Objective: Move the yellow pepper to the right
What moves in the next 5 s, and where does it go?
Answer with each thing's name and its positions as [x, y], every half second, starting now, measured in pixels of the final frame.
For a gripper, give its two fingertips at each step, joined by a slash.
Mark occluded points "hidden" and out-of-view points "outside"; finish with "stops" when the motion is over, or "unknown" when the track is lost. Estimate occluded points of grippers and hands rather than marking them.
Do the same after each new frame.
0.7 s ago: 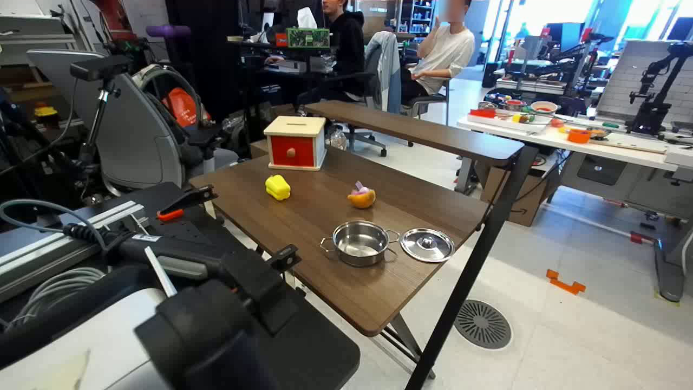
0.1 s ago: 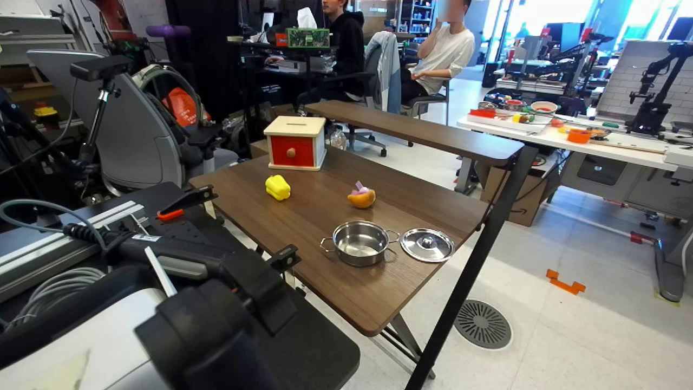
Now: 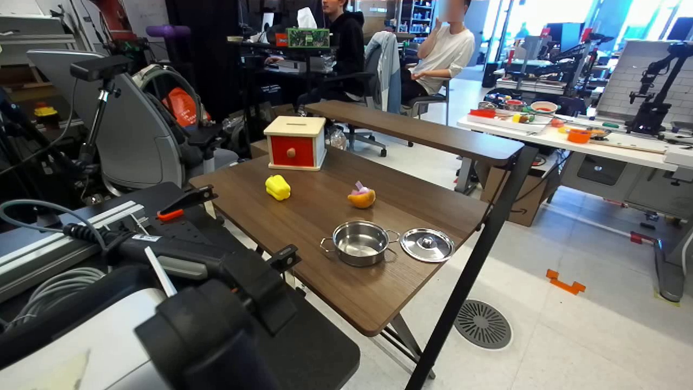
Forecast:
yellow pepper: [278, 187] [278, 187] [278, 187] [278, 187] [278, 187] [278, 187] [278, 187] [278, 187] [280, 186] [286, 182] [291, 179]
gripper: outside [226, 48]/[212, 38] [246, 100]/[243, 82] [250, 129]/[258, 110] [254, 128]/[265, 109] [277, 146]/[296, 124] [268, 170]/[291, 148] [262, 181]/[286, 159] [264, 189]/[288, 170] [269, 197]/[283, 186] [284, 188]/[298, 177]

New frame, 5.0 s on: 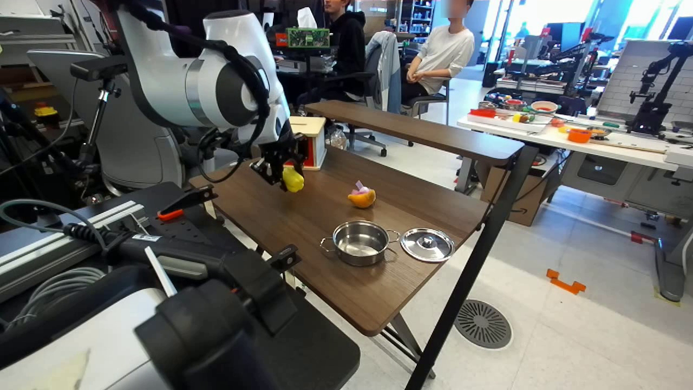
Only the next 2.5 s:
yellow pepper: [291, 179] [327, 168] [356, 172] [381, 184] [406, 196] [408, 199]
gripper: [284, 188]/[298, 177] [319, 176]/[335, 164] [349, 179]/[367, 168] [374, 187]/[394, 176] [393, 205]/[413, 195] [396, 208]/[414, 199]

